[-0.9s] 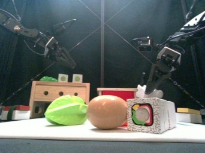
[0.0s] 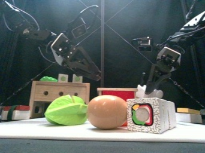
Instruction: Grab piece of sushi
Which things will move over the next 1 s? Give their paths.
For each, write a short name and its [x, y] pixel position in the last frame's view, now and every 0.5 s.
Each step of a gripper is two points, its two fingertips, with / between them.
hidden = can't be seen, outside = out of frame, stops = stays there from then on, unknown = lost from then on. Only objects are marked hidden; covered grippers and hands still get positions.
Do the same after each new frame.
left gripper: [98, 80]/[101, 77] [104, 96]/[109, 90] [105, 108]/[112, 103]

